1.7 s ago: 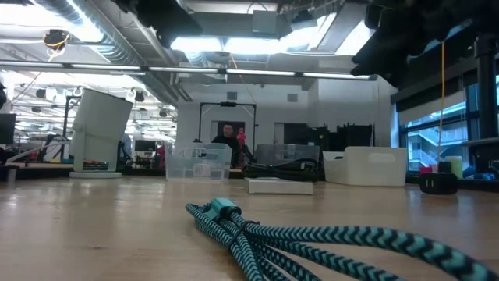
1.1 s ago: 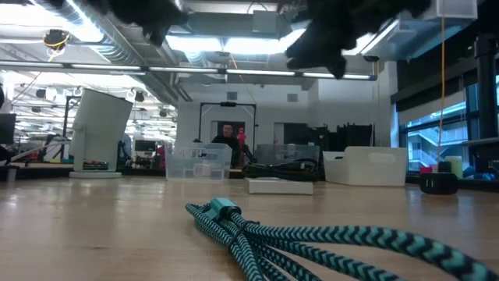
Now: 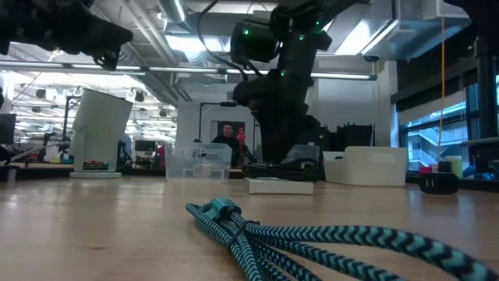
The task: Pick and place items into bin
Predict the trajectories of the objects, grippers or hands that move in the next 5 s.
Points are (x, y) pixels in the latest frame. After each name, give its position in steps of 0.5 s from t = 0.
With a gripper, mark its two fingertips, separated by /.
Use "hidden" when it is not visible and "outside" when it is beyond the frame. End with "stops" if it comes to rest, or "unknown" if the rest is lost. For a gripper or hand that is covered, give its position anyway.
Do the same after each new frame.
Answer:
bundled black power cord: (281, 171) (279, 151) (280, 122) (318, 83) (355, 118) (360, 142) (360, 158) hidden hidden hidden hidden
robot's left gripper: (132, 37)/(132, 37) (131, 35)/(131, 35) (132, 36)/(132, 36) (134, 39)/(134, 38) (145, 48)/(145, 48) (146, 51)/(146, 51) stops
robot's right gripper: (266, 163)/(274, 165) (269, 181)/(277, 182) (254, 122)/(256, 124) (308, 87)/(311, 88) (347, 116)/(350, 117) (355, 159)/(357, 160) (350, 165)/(353, 165) (352, 159)/(356, 160) (351, 152)/(359, 153) (351, 94)/(356, 99) (368, 66)/(365, 71)

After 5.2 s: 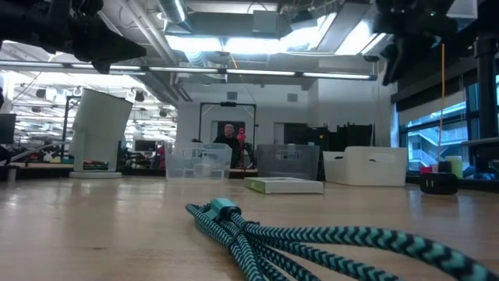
black wall charger: (438, 183) (438, 183) (438, 183) (438, 183) (438, 183) (427, 179) (314, 87) (231, 58) (206, 125) (201, 150) (203, 163)
robot's right gripper: (390, 82)/(383, 85) (400, 97)/(390, 99) (451, 125)/(425, 133) (462, 170)/(428, 170) (462, 189)/(429, 187) (442, 192)/(425, 191) (316, 102)/(312, 103) (225, 50)/(229, 51) (201, 127)/(205, 130) (197, 151)/(204, 153) (200, 144)/(205, 146)

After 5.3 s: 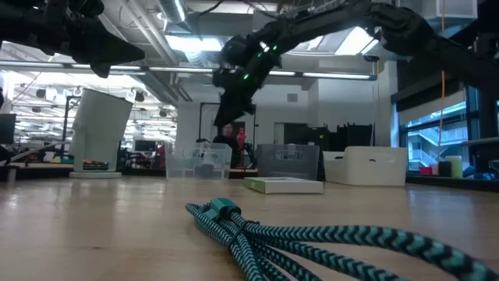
thin coiled black cable: hidden hidden hidden hidden hidden hidden hidden hidden hidden (63, 115) (228, 36)
robot's left gripper: (145, 56)/(145, 56) (145, 59)/(145, 59) (144, 60)/(144, 60) (142, 62)/(142, 62) (154, 77)/(154, 77) (77, 68)/(77, 68) outside outside outside (37, 93)/(36, 93) (212, 50)/(212, 50)
robot's right gripper: (216, 124)/(218, 126) (237, 99)/(238, 99) (196, 87)/(196, 87) (223, 91)/(223, 91) (341, 79)/(341, 79) (379, 76)/(379, 76) (381, 78)/(380, 79) (383, 83)/(382, 84) (383, 82)/(382, 83) (383, 82)/(382, 83) (380, 76)/(380, 77)

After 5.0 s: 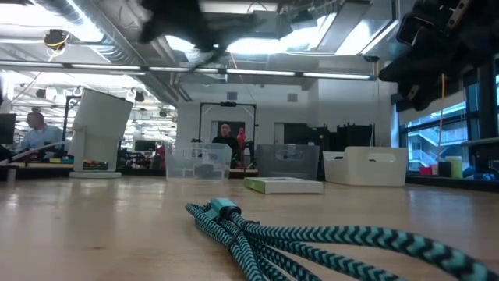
thin coiled black cable: (228, 36) (278, 66) (305, 65) (312, 65) (316, 68) (320, 65) (334, 84) (350, 109) hidden hidden hidden
robot's left gripper: (212, 50)/(212, 50) (267, 74)/(267, 74) (300, 72)/(300, 72) (304, 70)/(304, 69) (306, 69)/(307, 69) (309, 66)/(310, 65) (308, 61)/(312, 58) (282, 63)/(286, 60) (274, 69)/(277, 67) (272, 73)/(274, 71) (269, 77)/(269, 77)
robot's right gripper: (380, 76)/(380, 77) (350, 71)/(350, 72) (334, 68)/(340, 76) (312, 43)/(322, 58) (319, 60)/(328, 68) (324, 63)/(325, 64) (336, 63)/(337, 64) (363, 99)/(364, 100) (361, 137)/(362, 138) (357, 150)/(359, 151) (348, 135)/(356, 137)

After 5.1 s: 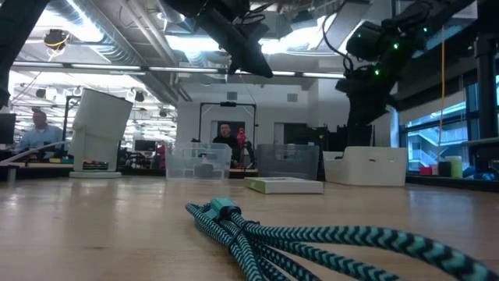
robot's left gripper: (271, 76)/(271, 76) (275, 73)/(275, 73) (293, 47)/(293, 47) (246, 83)/(246, 83) (237, 104)/(237, 104) (235, 151)/(241, 147) (246, 171)/(253, 165) (239, 174)/(246, 169) (245, 185)/(253, 179) (239, 190)/(247, 185) (232, 195)/(240, 191)
robot's right gripper: (348, 129)/(356, 131) (374, 87)/(378, 90) (368, 66)/(368, 69) (348, 47)/(348, 50) (299, 73)/(300, 77) (299, 133)/(301, 135) (298, 155)/(307, 165) (296, 154)/(306, 166) (296, 155)/(306, 166) (299, 162)/(310, 173) (290, 179)/(302, 191)

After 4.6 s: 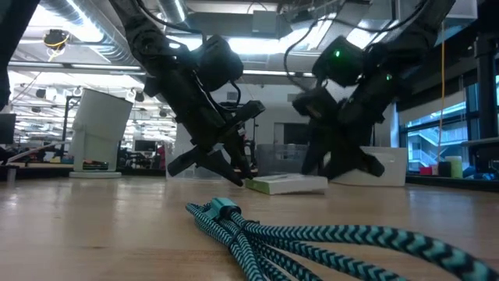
flat white and green box: (286, 184) (279, 184) (281, 158) (282, 132) (284, 105) (296, 109) (290, 136) (286, 155) (287, 163) (287, 172) (287, 173)
robot's left gripper: (237, 191)/(245, 187) (230, 196)/(238, 192) (236, 192)/(243, 188) (237, 152)/(244, 146) (217, 91)/(222, 86) (205, 82)/(206, 79) (198, 89)/(199, 88) stops
robot's right gripper: (301, 173)/(313, 185) (285, 173)/(296, 187) (278, 165)/(283, 172) (278, 152)/(280, 156) (287, 99)/(289, 103) (297, 102)/(300, 104) (287, 141)/(289, 143) (285, 144)/(291, 148) (287, 143)/(293, 147) (295, 114)/(300, 118) (318, 84)/(323, 87)

